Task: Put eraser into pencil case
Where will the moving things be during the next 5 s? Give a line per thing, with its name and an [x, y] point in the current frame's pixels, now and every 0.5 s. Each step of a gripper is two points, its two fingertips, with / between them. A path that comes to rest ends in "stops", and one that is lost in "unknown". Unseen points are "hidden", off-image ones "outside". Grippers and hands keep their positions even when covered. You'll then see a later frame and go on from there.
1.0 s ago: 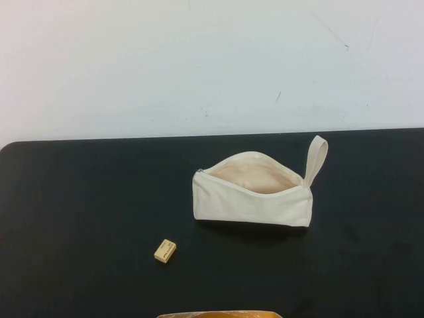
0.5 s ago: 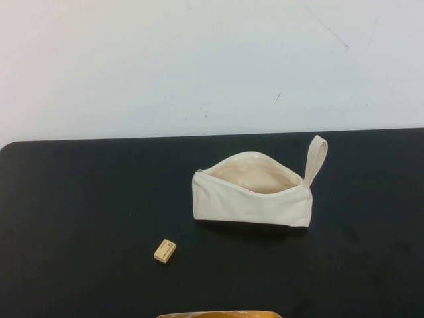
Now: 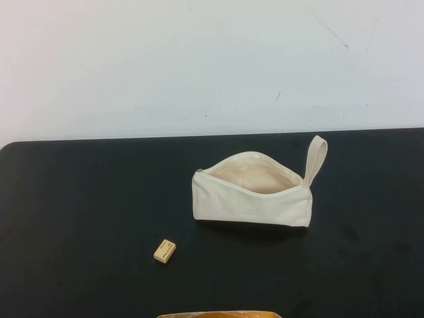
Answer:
small yellow eraser: [165, 251] [165, 251] [165, 251] [165, 251] [165, 251] [165, 251] [161, 254] [156, 258] hidden hidden hidden
robot's left gripper: outside outside [30, 299]/[30, 299] [87, 233]/[87, 233] [145, 231]/[160, 238] [162, 237]/[186, 247] [165, 246]/[184, 255] [160, 234]/[170, 239] [227, 130]/[239, 132] [257, 155]/[268, 159] [248, 124]/[256, 127]

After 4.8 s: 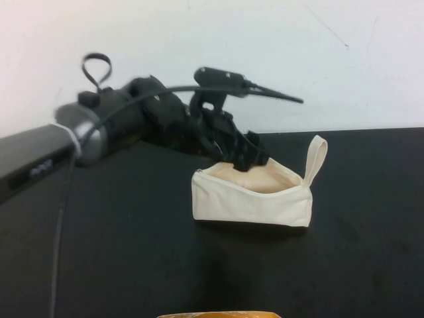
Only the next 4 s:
robot's left gripper: [250, 146]/[276, 154] [223, 109]/[223, 109] [107, 191]/[107, 191] [22, 279]/[22, 279] [0, 282]/[1, 282] outside outside outside outside

